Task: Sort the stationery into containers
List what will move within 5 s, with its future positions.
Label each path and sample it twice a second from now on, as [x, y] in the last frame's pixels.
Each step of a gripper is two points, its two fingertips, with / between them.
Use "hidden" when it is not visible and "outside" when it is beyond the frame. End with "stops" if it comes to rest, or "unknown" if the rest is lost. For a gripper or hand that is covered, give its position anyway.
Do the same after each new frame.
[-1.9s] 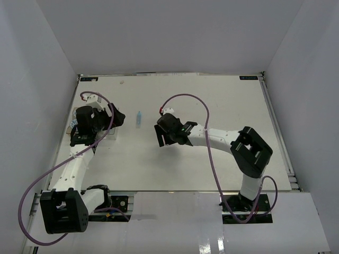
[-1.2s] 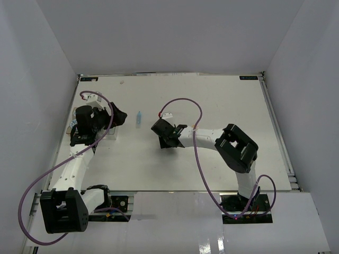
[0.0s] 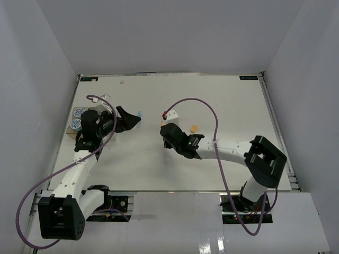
orange highlighter: [163, 129] [160, 119] [157, 115] [154, 112] [151, 109] [149, 116] stops
robot's left gripper: [129, 120]/[140, 118] [150, 117]/[160, 119] [159, 118]/[165, 118] [164, 118]/[166, 118] [156, 113]/[158, 113] [152, 120]/[154, 121] stops
robot's right gripper: [165, 138]/[169, 137] [158, 128]/[162, 126] [158, 125]/[162, 124] [159, 127]/[165, 124] [186, 124]/[204, 119] [192, 122]/[207, 117] [190, 121]/[204, 116] [194, 124]/[208, 120] [197, 127]/[212, 124] [200, 127]/[216, 123] [190, 121]/[206, 120]

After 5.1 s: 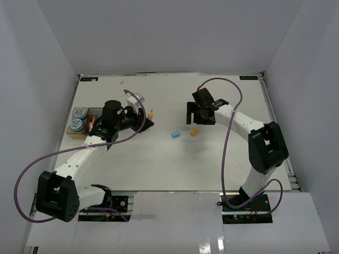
orange highlighter: [149, 119] [149, 119] [149, 119] [149, 119] [149, 119] [152, 121] [155, 124] [151, 120] [149, 117] [148, 117] hidden
orange cap: [194, 132] [194, 132] [194, 132] [194, 132] [194, 132] [186, 120] [165, 91] [152, 99] [150, 102] [150, 103] [149, 106]
robot's left gripper: [152, 122]/[154, 123] [152, 122]/[154, 123] [152, 122]/[154, 123] [152, 122]/[154, 123] [152, 122]/[154, 123] [154, 124]/[156, 126] [160, 126]/[161, 128] [156, 122]/[158, 124] [154, 119]/[155, 121] stops
robot's right gripper: [189, 123]/[204, 123] [187, 129]/[200, 131] [187, 131]/[199, 134] [188, 130]/[197, 132] [191, 131]/[196, 131] [185, 118]/[189, 118] [160, 89]/[165, 88] [148, 98]/[153, 97] [148, 101]/[153, 100] [147, 103]/[152, 102] [146, 106]/[151, 104]

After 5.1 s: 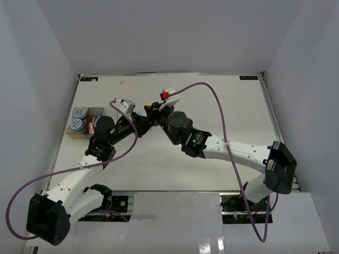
orange highlighter: hidden hidden hidden hidden hidden hidden hidden [153, 118] [150, 117] [132, 109] hidden
orange cap: [149, 106] [150, 107] [152, 106] [154, 106] [155, 105] [156, 105] [157, 104] [156, 108] [151, 110] [132, 103] hidden
robot's left gripper: [153, 119]/[155, 120] [153, 118]/[155, 120] [155, 118]/[156, 119] [156, 115]/[158, 117] [157, 115]/[158, 117] [158, 115]/[159, 116] [158, 113]/[160, 114] [158, 117]/[160, 118] [154, 123]/[156, 124] [141, 115]/[143, 116] [107, 117]/[110, 117]
robot's right gripper: [146, 106]/[151, 104] [146, 108]/[151, 106] [148, 108]/[152, 107] [150, 107]/[155, 106] [151, 108]/[155, 107] [151, 108]/[156, 107] [152, 107]/[156, 106] [152, 109]/[157, 108] [150, 120]/[161, 116] [175, 123]/[192, 117] [186, 144]/[200, 136]

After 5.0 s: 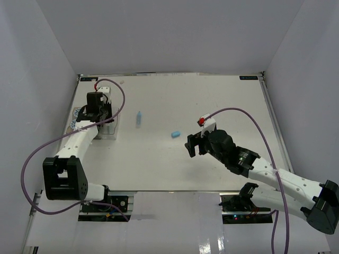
blue highlighter: [139, 120] [139, 120] [139, 120] [139, 120] [141, 120] [146, 122] [160, 116] [169, 120] [174, 122] [173, 124] [173, 125]
robot's left gripper: [108, 116]/[111, 116] [104, 124]/[115, 123] [130, 116]/[144, 115] [131, 126]/[141, 123] [135, 127]/[141, 125] [142, 129]/[146, 129] [160, 126]/[163, 126] [169, 132]/[172, 134] stops
robot's right gripper: [185, 144]/[200, 136] [188, 147]/[203, 138] [188, 147]/[203, 138] [190, 147]/[205, 139] [191, 147]/[205, 139] [190, 148]/[204, 140] [178, 142]/[193, 134] [168, 126]/[180, 122] [169, 119]/[178, 116] [171, 117]/[178, 115] [173, 117]/[178, 116]

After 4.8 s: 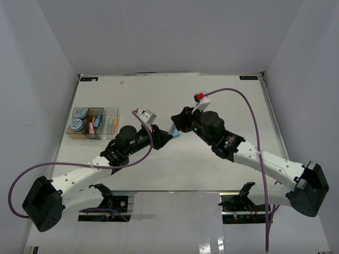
blue highlighter: [173, 125] [173, 125] [176, 124] [174, 125] [173, 126] [172, 124] [164, 119] [146, 112] [141, 113] stops
robot's left gripper: [170, 134]/[173, 136] [170, 133]/[172, 135] [168, 133]/[176, 140] [170, 130]/[175, 140] [177, 129]/[179, 138] [178, 131]/[178, 134] [171, 127]/[172, 129] [147, 119]/[149, 120] [142, 123]/[145, 124] stops
robot's right gripper: [172, 116]/[178, 115] [173, 117]/[177, 117] [174, 116]/[177, 115] [173, 119]/[174, 117] [170, 119]/[171, 117] [169, 119]/[170, 117] [172, 127]/[182, 115] [174, 130]/[188, 121] [170, 137]/[175, 125] [173, 140]/[175, 133] [174, 140]/[178, 134]

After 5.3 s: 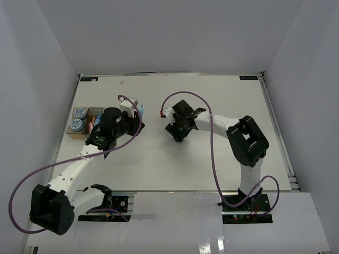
blue cap: hidden [177, 138] [177, 138] hidden [171, 85] [156, 88] [145, 91] [144, 96] [145, 100] stops
robot's left gripper: [142, 123]/[144, 124] [142, 124]/[144, 124] [142, 124]/[145, 124] [145, 123]/[147, 125] [150, 117]/[152, 118] [151, 116]/[153, 118] [150, 116]/[152, 118] [150, 116]/[152, 118] [150, 118]/[152, 120] [152, 117]/[154, 119] [151, 113]/[153, 115]
robot's right gripper: [176, 141]/[180, 134] [171, 139]/[177, 133] [174, 138]/[177, 135] [170, 120]/[173, 118] [169, 83]/[174, 81] [154, 87]/[158, 85] [141, 91]/[145, 89] [142, 95]/[146, 93] [141, 100]/[145, 98] [144, 101]/[148, 99] [143, 109]/[154, 103]

